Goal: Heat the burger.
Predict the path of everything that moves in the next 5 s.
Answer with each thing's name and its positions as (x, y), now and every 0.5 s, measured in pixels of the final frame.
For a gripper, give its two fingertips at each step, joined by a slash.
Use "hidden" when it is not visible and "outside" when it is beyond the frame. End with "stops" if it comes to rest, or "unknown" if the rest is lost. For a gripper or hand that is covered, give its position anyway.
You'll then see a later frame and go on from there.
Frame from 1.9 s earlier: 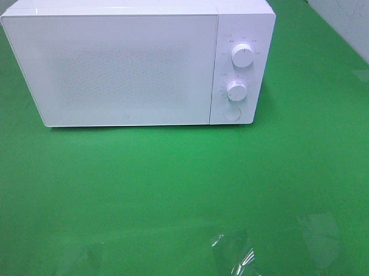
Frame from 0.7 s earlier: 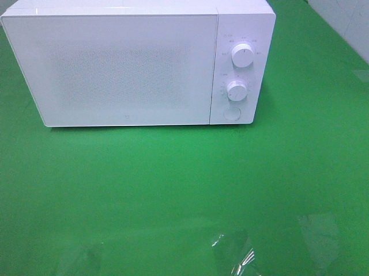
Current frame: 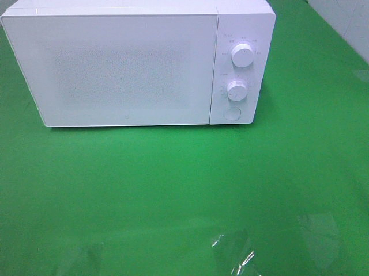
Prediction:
right gripper: outside (343, 61)/(346, 48) (312, 82)/(317, 64) (278, 125)/(288, 96) (241, 136)/(254, 110) (236, 124)/(247, 106) (253, 120)/(255, 108) (250, 127)/(251, 119) (246, 129)/(246, 124) (241, 124)/(241, 119) (237, 119)/(237, 115)

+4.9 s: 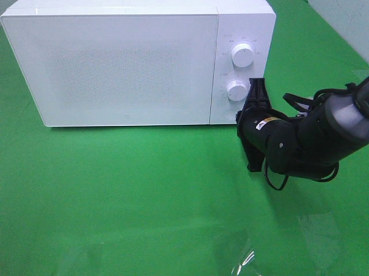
white microwave door: (119, 71) (119, 71) (119, 71) (119, 71) (111, 86) (85, 111) (56, 130) (52, 132) stops
right gripper: (238, 120)/(238, 116) (233, 117)/(233, 113) (231, 116)/(231, 112) (230, 114)/(230, 110) (229, 115)/(229, 111) (229, 115)/(229, 111) (229, 114)/(229, 110) (229, 110)/(229, 105) (228, 122)/(226, 105) (225, 137)/(222, 106) (238, 167)/(214, 139)

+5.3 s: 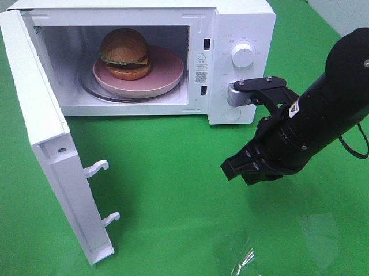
right gripper: (246, 180)/(227, 166) (263, 175)/(266, 140) (248, 154)/(256, 105) (230, 140)/(232, 66) (199, 124)/(195, 48) (175, 116)/(171, 47) (154, 111)/(151, 50) (139, 114)/(140, 59) (133, 121)/(139, 67) (133, 105)/(138, 82) (138, 103)/(140, 93)

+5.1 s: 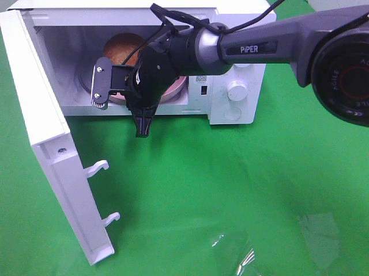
pink plate: (140, 78) (137, 80) (135, 82) (136, 84) (137, 86) (154, 96) (184, 104) (216, 109) (265, 113) (346, 122) (368, 124)
burger: (126, 60) (120, 64) (116, 67) (115, 69) (116, 71) (132, 79) (159, 83) (188, 83) (237, 82) (331, 90) (368, 89)
right gripper: (140, 103)/(141, 95) (141, 106)/(141, 99) (146, 108)/(145, 101) (152, 112)/(150, 104) (157, 116)/(155, 107) (177, 130)/(175, 120) (208, 144)/(206, 133) (226, 161)/(225, 148) (270, 174)/(268, 159) (366, 167)/(366, 153) (368, 166)/(368, 154)

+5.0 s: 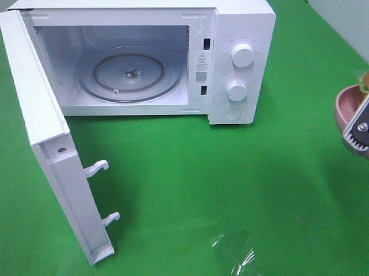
pink plate: (368, 124) hidden hidden hidden hidden (368, 211) stops
right gripper: (368, 166)/(368, 154) (368, 181)/(368, 171) (368, 191)/(368, 182) (368, 203)/(368, 193) (355, 214)/(356, 202) (344, 222)/(351, 197) (319, 230)/(331, 190) (311, 220)/(337, 194) (306, 211)/(341, 197) outside outside

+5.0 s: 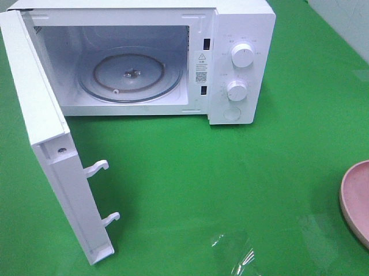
white microwave door: (51, 132) (51, 132) (51, 132) (51, 132) (51, 132) (51, 132) (51, 132) (51, 132) (51, 132) (51, 132) (63, 128)
left gripper: outside outside outside outside outside outside outside outside outside (14, 106)/(28, 132) (30, 108)/(47, 131)

